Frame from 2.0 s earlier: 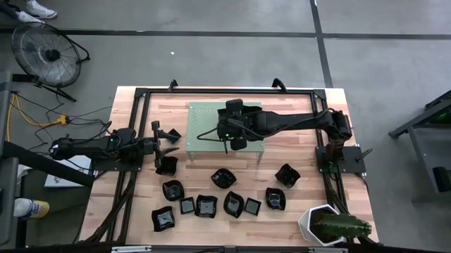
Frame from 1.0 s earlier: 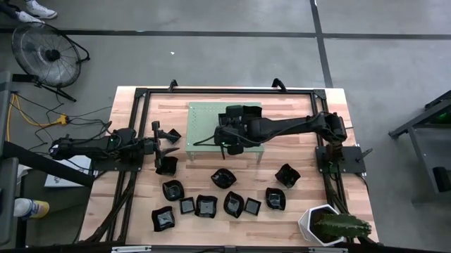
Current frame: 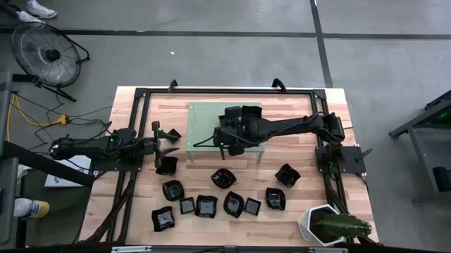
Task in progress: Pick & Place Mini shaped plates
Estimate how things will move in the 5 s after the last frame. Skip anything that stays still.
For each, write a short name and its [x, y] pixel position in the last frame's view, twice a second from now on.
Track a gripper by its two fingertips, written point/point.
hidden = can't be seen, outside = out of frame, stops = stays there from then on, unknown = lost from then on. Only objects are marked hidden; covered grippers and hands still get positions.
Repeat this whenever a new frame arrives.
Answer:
robot's right gripper: [228, 127]/[228, 125] [229, 125]/[229, 120] [229, 126]/[228, 120] [232, 131]/[232, 126] [243, 147]/[243, 141] [256, 162]/[257, 156] [260, 172]/[262, 166] [270, 182]/[272, 177] [285, 171]/[288, 167] [289, 166]/[292, 162] [289, 168]/[292, 164]

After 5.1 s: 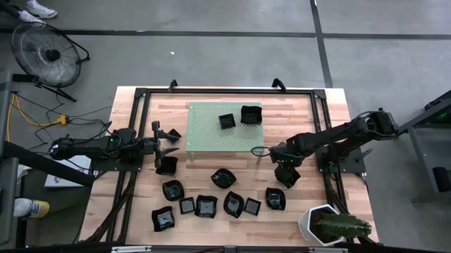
black wavy plate: [288, 176] [288, 176] [289, 175] [290, 172] [287, 163] [272, 141] [255, 119] [243, 115] [250, 110] stops
robot's right gripper: [289, 168]/[292, 164] [290, 166]/[291, 165] [290, 166]/[290, 166] [290, 163]/[290, 163] [288, 153]/[288, 153] [274, 128]/[274, 128] [258, 106]/[258, 106] [249, 107]/[249, 107] [257, 102]/[257, 102] stops

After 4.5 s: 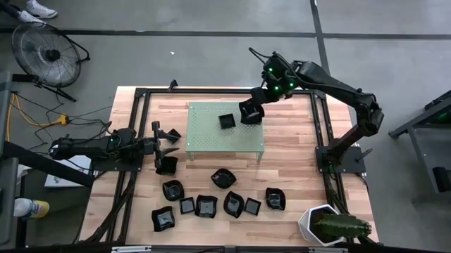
robot's right gripper: [258, 102]/[258, 102] [257, 105]/[257, 105] [257, 105]/[257, 105] [258, 106]/[258, 106] [256, 106]/[260, 105] [260, 114]/[264, 112] [277, 133]/[281, 128] [276, 156]/[279, 150] [263, 178]/[264, 171] [255, 196]/[255, 188] [256, 202]/[257, 195]

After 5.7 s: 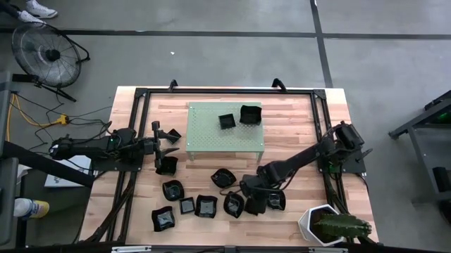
small black square plate: [252, 206] [252, 206] [252, 206] [253, 205] [250, 202] [232, 188] [222, 163] [218, 134] [224, 115] stops
robot's right gripper: [254, 199]/[256, 193] [252, 204]/[253, 198] [253, 202]/[253, 199] [253, 201]/[253, 201] [252, 198]/[252, 198] [235, 183]/[235, 183] [218, 159]/[218, 159] [224, 126]/[224, 126] [229, 112]/[229, 112] [231, 111]/[231, 111] [233, 116]/[233, 116]

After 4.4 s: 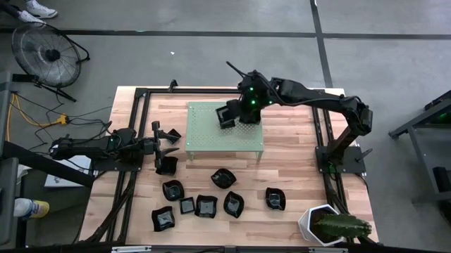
robot's right gripper: [230, 111]/[230, 111] [233, 116]/[233, 116] [231, 114]/[232, 114] [231, 116]/[232, 115] [231, 115]/[232, 115] [231, 115]/[232, 115] [231, 117]/[231, 117] [230, 118]/[231, 118] [229, 119]/[232, 118] [240, 119]/[244, 116] [249, 156]/[251, 150]

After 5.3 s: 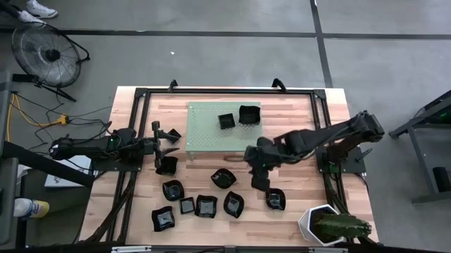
black wavy plate: [276, 199] [276, 199] [276, 199] [276, 199] [276, 199] [276, 199] [276, 200] [276, 201] [276, 201] [266, 195] [247, 180]
robot's right gripper: [249, 173]/[250, 167] [248, 189]/[249, 183] [263, 197]/[266, 191] [268, 207]/[271, 201] [277, 211]/[279, 204] [277, 212]/[278, 206] [276, 214]/[277, 207] [277, 212]/[277, 210] [277, 211]/[277, 210] [270, 204]/[270, 204] [252, 186]/[252, 186]

